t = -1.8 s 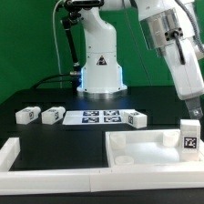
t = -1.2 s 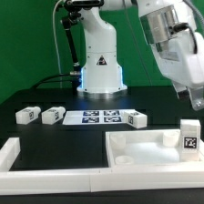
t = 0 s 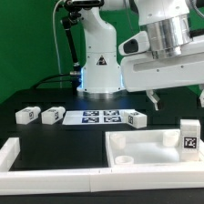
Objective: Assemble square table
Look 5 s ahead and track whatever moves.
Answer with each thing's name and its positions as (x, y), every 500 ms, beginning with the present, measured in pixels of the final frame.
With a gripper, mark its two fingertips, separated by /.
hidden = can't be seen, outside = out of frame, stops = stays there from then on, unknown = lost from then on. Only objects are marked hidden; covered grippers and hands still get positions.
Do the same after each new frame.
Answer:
white table leg: (134, 119) (134, 119) (134, 119) (133, 119) (130, 119) (128, 119) stops
gripper: (164, 109)/(198, 106) (162, 111)/(196, 105) (148, 117)/(173, 110) (144, 119)/(169, 112) (135, 115)/(157, 108) (134, 115)/(156, 108) (129, 119)/(151, 111) (127, 122)/(148, 113) (119, 125)/(139, 115) (125, 123)/(134, 118) (125, 123)/(134, 118)

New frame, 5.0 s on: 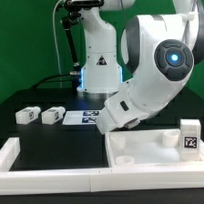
white table leg: (127, 119) (131, 94) (118, 77) (118, 76) (106, 78) (103, 102) (109, 107) (110, 112) (114, 118) (121, 123) (125, 129)
gripper: (125, 123)/(134, 118) (128, 96)/(139, 92) (114, 78)/(126, 74) (112, 73)/(126, 70) (99, 69)/(115, 66) (84, 90)/(100, 92) (100, 94)/(117, 94) (101, 99)/(118, 98) (106, 110)/(124, 107) (108, 111)/(125, 109) (116, 120)/(133, 118)

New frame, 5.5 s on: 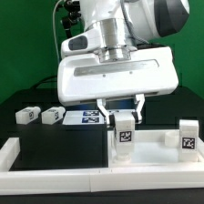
white table leg: (124, 136) (126, 138) stops
gripper: (114, 125)/(131, 123) (116, 129)/(134, 127) (105, 130)/(143, 126) (105, 130)/(143, 126) (104, 130)/(143, 126) (115, 128)/(153, 121) (112, 131)/(149, 122) (109, 132)/(148, 127) (109, 133)/(148, 127) (108, 139)/(147, 134) (118, 137)/(140, 135)

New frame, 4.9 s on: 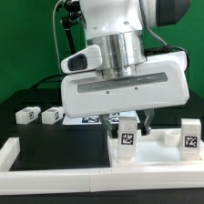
gripper: (114, 138)/(145, 135) (118, 137)/(133, 137) (124, 136)/(130, 140) (126, 135)/(133, 141) (116, 137)/(146, 138) (109, 139)/(141, 135) (115, 137)/(132, 137) (117, 136)/(126, 139) (119, 135)/(123, 139) (108, 136)/(138, 138) (108, 135)/(148, 130)

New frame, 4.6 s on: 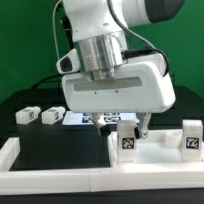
white table leg: (127, 142) (127, 142) (126, 142) (126, 143) (127, 143) (126, 143) (125, 143) (123, 143) (123, 143) (125, 143) (126, 143)
gripper: (107, 136)/(138, 137) (108, 135)/(147, 130) (117, 133)/(135, 132) (118, 132)/(126, 135) (120, 131)/(125, 135) (115, 131)/(145, 134) (102, 140)/(141, 134) (114, 137)/(131, 136) (116, 136)/(128, 138) (124, 135)/(126, 140) (115, 135)/(140, 140)

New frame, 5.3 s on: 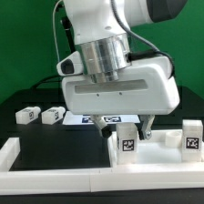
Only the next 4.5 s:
white table leg: (127, 143) (123, 143) (121, 143) (122, 143) (124, 143) stops
gripper: (110, 137)/(142, 138) (97, 141)/(136, 136) (109, 140)/(127, 139) (117, 138)/(130, 140) (119, 137)/(123, 141) (127, 137)/(126, 143) (128, 135)/(122, 144) (129, 119)/(122, 130) (129, 115)/(122, 126) (151, 105)/(150, 113)

